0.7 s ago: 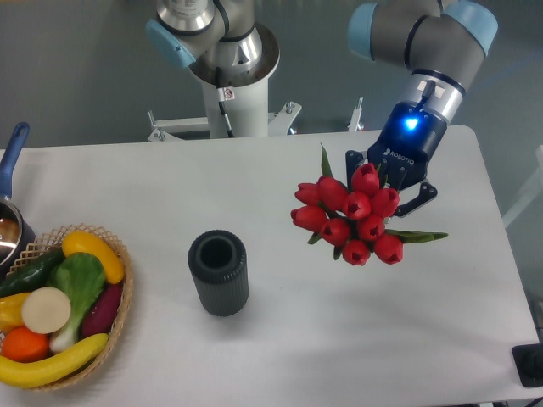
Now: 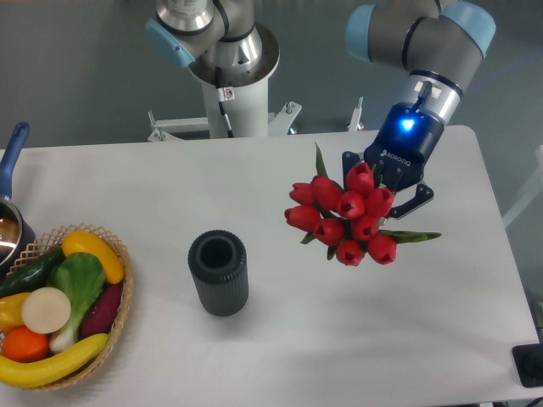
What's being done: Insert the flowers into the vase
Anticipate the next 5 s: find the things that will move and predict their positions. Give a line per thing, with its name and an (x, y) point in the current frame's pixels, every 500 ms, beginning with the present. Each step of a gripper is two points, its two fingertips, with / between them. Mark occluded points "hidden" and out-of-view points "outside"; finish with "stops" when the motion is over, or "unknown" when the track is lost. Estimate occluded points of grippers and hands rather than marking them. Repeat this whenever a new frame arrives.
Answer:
red tulip bouquet: (347, 215) (280, 206) (223, 186) (176, 155) (171, 164) (179, 189) (189, 211) (200, 226) (207, 233) (209, 237) (209, 239)
gripper: (367, 238)/(350, 229) (310, 241)/(294, 230) (232, 233)/(219, 219) (193, 198)/(181, 184) (184, 205)/(173, 190) (188, 220)/(177, 206) (194, 235)/(183, 221) (206, 249)/(196, 235) (213, 250)/(202, 237) (218, 260)/(206, 244) (229, 268)/(206, 240)

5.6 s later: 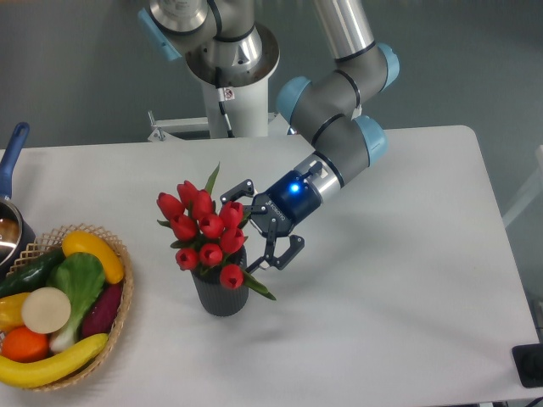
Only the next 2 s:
red tulip bouquet: (209, 242) (203, 239) (199, 236) stops
gripper: (245, 272)/(212, 232) (270, 250)/(233, 216) (368, 204)/(319, 183) (449, 159)/(393, 149) (460, 118)/(416, 103)

